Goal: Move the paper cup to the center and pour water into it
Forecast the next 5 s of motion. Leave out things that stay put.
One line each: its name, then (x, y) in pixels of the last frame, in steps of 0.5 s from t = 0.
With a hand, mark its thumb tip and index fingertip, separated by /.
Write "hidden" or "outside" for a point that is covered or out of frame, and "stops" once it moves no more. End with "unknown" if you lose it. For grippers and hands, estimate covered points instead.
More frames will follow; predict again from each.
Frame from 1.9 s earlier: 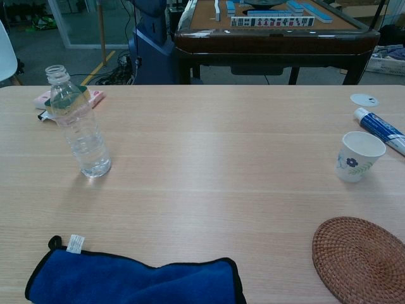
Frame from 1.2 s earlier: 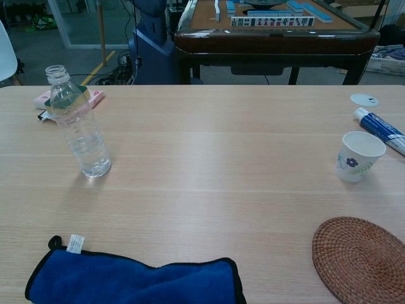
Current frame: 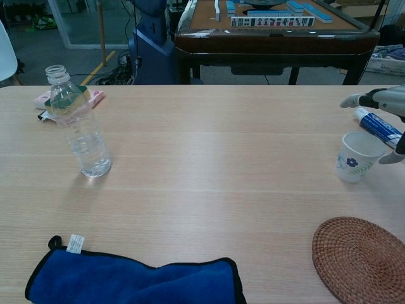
white floral paper cup: (359, 156) (359, 156) (359, 158) (330, 140) (287, 126) (244, 129) (213, 146) (196, 155) (188, 156) stops
right robot hand: (380, 162)/(341, 106) (363, 170)/(327, 117) (358, 172)/(338, 143) (326, 153)/(309, 127) (283, 138)/(267, 112) (239, 142)/(224, 115) (209, 158)/(193, 132) (194, 167)/(177, 141) (194, 160)/(164, 123) (258, 131)/(221, 84) (351, 109)/(311, 48)

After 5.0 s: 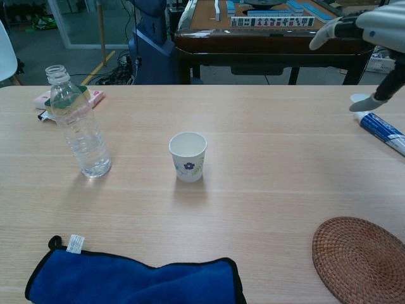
clear plastic water bottle: (78, 123) (78, 123) (78, 123) (78, 123) (78, 123) (78, 123) (81, 123) (83, 123) (84, 123) (87, 124) (88, 124)
left robot hand: outside outside outside (23, 133)/(32, 78) (43, 137)/(49, 87) (65, 143)/(69, 98) (81, 148)/(81, 106) (91, 151)/(89, 111) (98, 147)/(94, 116) (105, 146)/(100, 124) (109, 146)/(101, 126)

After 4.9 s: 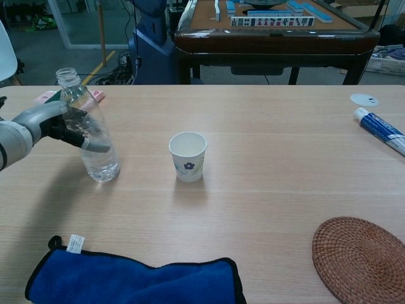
clear plastic water bottle: (88, 127) (89, 114) (90, 100) (89, 100) (89, 106) (91, 112) (98, 114) (106, 114) (111, 116) stops
left robot hand: (109, 149)/(101, 129) (112, 136)/(103, 114) (109, 129)/(101, 103) (100, 129)/(101, 101) (93, 132)/(98, 103) (88, 138)/(98, 107) (92, 139)/(105, 107) (99, 140)/(112, 106) (104, 142)/(116, 107) stops

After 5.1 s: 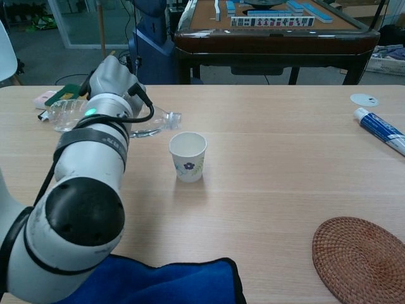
clear plastic water bottle: (111, 118) (109, 118) (107, 119) (105, 119) (104, 121) (116, 123) (131, 119) (127, 118) (110, 105) (92, 105) (80, 105)
left robot hand: (103, 143)/(117, 110) (101, 143)/(116, 110) (99, 143)/(114, 110) (97, 143)/(112, 111) (97, 145)/(111, 112) (109, 148)/(122, 114) (128, 144)/(136, 110) (127, 143)/(133, 111) (122, 131)/(115, 104) (111, 129)/(98, 106) (104, 125)/(88, 106)

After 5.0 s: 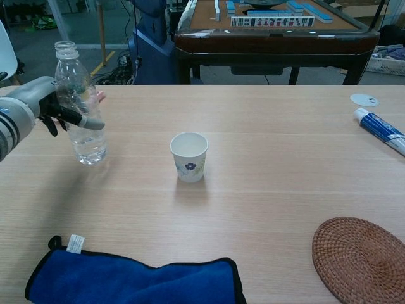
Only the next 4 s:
clear plastic water bottle: (80, 105) (79, 107) (80, 109) (84, 117) (84, 122) stops
left robot hand: (104, 125)/(88, 106) (103, 126)/(87, 108) (104, 129)/(88, 111) (101, 136)/(89, 117) (103, 136)/(90, 111) (95, 136)/(84, 97) (69, 138)/(69, 85) outside outside

